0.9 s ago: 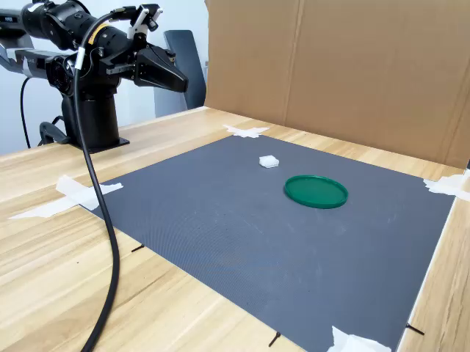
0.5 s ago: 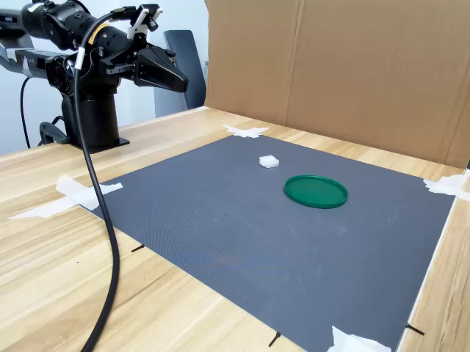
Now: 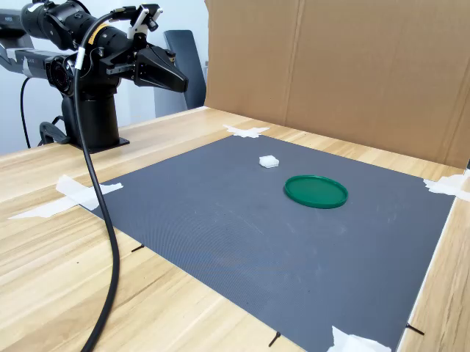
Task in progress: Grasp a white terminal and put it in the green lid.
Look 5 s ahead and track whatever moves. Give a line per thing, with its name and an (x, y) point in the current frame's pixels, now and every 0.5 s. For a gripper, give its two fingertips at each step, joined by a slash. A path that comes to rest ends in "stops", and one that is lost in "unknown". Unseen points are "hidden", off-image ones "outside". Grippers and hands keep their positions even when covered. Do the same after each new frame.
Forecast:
white terminal: (269, 161) (269, 161) (269, 161) (269, 161) (269, 161) (269, 161) (269, 161) (269, 161) (277, 151) (290, 134) (302, 126)
black gripper: (184, 87)/(187, 84) (185, 89)/(187, 87) (201, 73)/(201, 71) (211, 67)/(209, 65) (260, 76)/(257, 74) (283, 103)/(272, 92) (280, 126)/(268, 116) (278, 150)/(264, 139) (284, 151)/(271, 142) (296, 138)/(284, 131) (306, 133)/(296, 128)

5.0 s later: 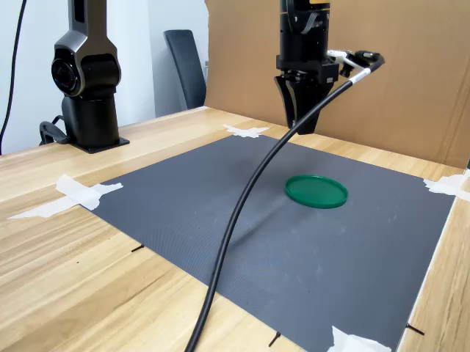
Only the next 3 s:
white terminal: (302, 126) (309, 164) (312, 182) stops
black gripper: (306, 133)/(296, 128) (313, 172)/(303, 164) (326, 180)/(312, 167) (332, 108)/(320, 99) (292, 47)/(287, 45) (222, 40)/(221, 38) (175, 52)/(176, 50)

